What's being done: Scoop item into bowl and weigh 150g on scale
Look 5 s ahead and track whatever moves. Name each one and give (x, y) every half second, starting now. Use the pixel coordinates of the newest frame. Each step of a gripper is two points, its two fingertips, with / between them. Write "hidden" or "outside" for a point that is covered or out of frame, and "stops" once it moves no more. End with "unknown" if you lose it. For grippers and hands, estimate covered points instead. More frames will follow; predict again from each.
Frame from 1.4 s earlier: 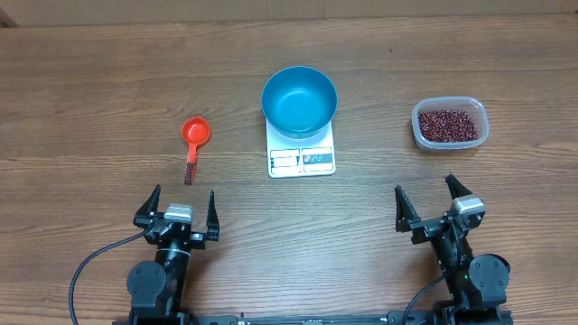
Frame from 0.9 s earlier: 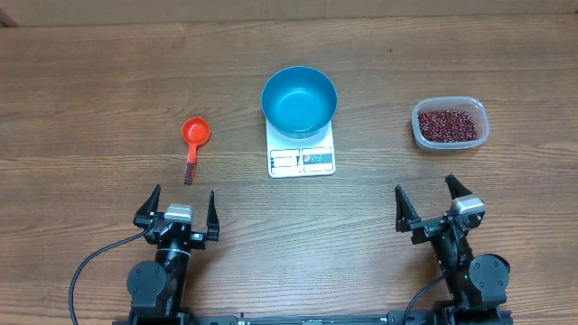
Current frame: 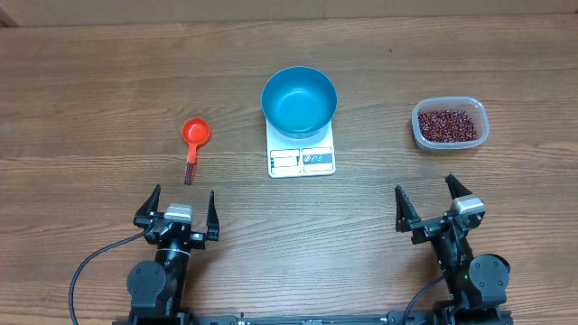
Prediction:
robot's left gripper: (162, 187)/(211, 193) (161, 187)/(211, 193) (161, 187)/(211, 193) (161, 187)/(211, 193) (161, 187)/(211, 193) (161, 187)/(211, 193) (161, 185)/(211, 190) (157, 159)/(209, 166) (167, 114)/(216, 117) (159, 109)/(198, 108) (173, 119)/(201, 120)

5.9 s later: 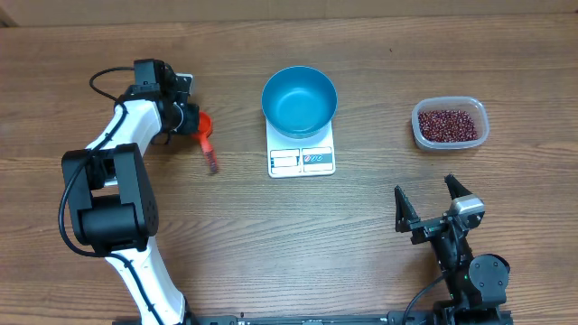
orange measuring scoop: (203, 135) (201, 116) (214, 99) (241, 102) (273, 103) (286, 105) (304, 114) (330, 122) (341, 125) stops
robot's left gripper: (191, 122)/(194, 122) (185, 112)/(185, 112) (183, 89)/(183, 88) (222, 113)/(223, 113) (253, 98)/(253, 98) (255, 105)/(255, 105) (284, 120)/(284, 120) (305, 128)/(305, 128) (316, 130)/(317, 130) stops
robot's right gripper: (399, 188)/(445, 177) (399, 188)/(445, 177) (399, 188)/(445, 177) (394, 191)/(438, 177) (389, 194)/(425, 179) (391, 153)/(427, 145) (363, 135)/(382, 137) (362, 127)/(373, 133) (363, 126)/(370, 131) (354, 130)/(359, 132) (353, 129)/(357, 131)

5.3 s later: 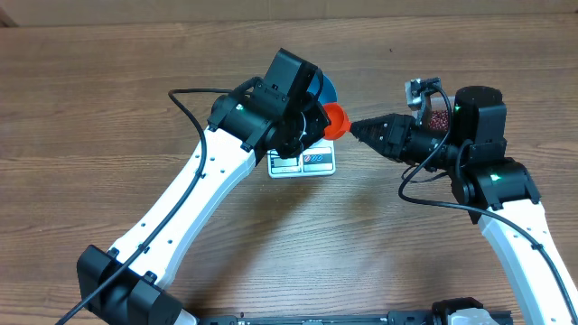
orange measuring scoop: (345, 125) (348, 125) (352, 125) (402, 114) (467, 102) (480, 96) (480, 97) stops
robot's left gripper: (320, 130)/(321, 130) (321, 131)/(321, 130) (301, 144)/(338, 113) (231, 109)/(271, 88) (214, 94)/(258, 86) (242, 108)/(276, 109) (309, 155)/(309, 155) (313, 155)/(313, 155) (308, 155)/(308, 155) stops
robot's right gripper: (353, 128)/(356, 129) (354, 128)/(354, 128) (357, 129)/(357, 129) (408, 133)/(408, 133) (469, 113)/(469, 113) (479, 95)/(479, 95) (479, 97)/(479, 97) stops

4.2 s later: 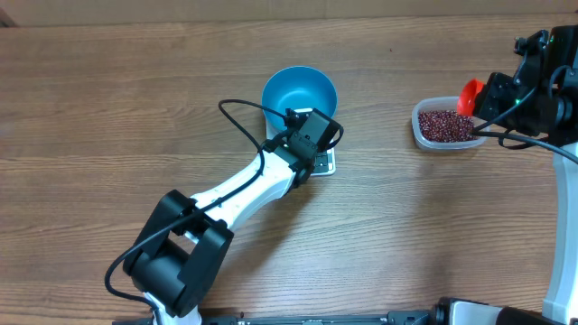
robot's left gripper: (305, 154)/(305, 154) (306, 156)/(306, 156) (306, 157)/(306, 157) (306, 157)/(306, 157) (304, 162)/(305, 162) (312, 129)/(312, 129) (270, 120)/(270, 120) (268, 134)/(269, 134) (260, 136)/(260, 137) (252, 141)/(275, 150) (242, 137)/(282, 154)

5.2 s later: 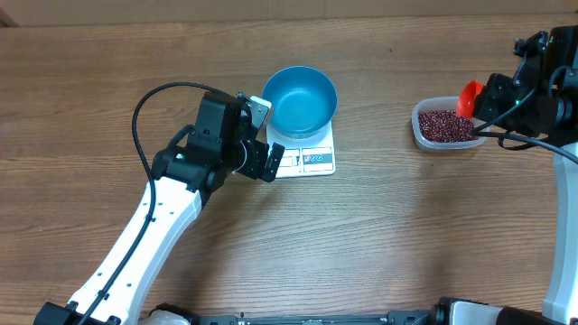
orange measuring scoop: (478, 102) (479, 100) (475, 106) (472, 113) (473, 119) (471, 123) (459, 124) (453, 124) stops
robot's right gripper: (479, 102)/(479, 102) (479, 100)/(479, 100) (485, 99)/(485, 99) (472, 102)/(472, 102) (484, 120)/(484, 120) (471, 127)/(471, 127) (452, 128)/(452, 128) (451, 129)/(451, 129) (451, 135)/(451, 135) (444, 134)/(444, 134) (456, 134)/(456, 134)

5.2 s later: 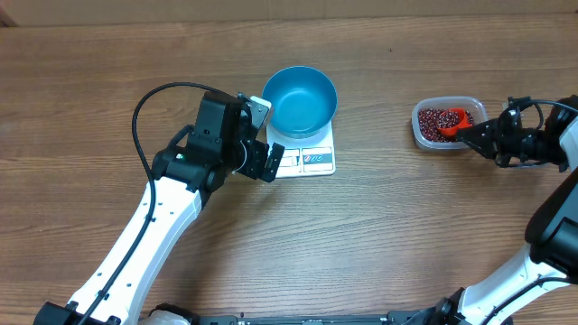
orange measuring scoop: (456, 125) (466, 124) (471, 117) (445, 106) (402, 95) (358, 85) (325, 85) (310, 92) (307, 94) (307, 95) hidden
robot's right gripper: (457, 134)/(457, 134) (470, 138)/(470, 138) (472, 131)/(472, 131) (460, 125)/(460, 125) (417, 106)/(417, 106) (366, 93)/(366, 93) (324, 103)/(324, 103) (309, 107)/(309, 107) stops

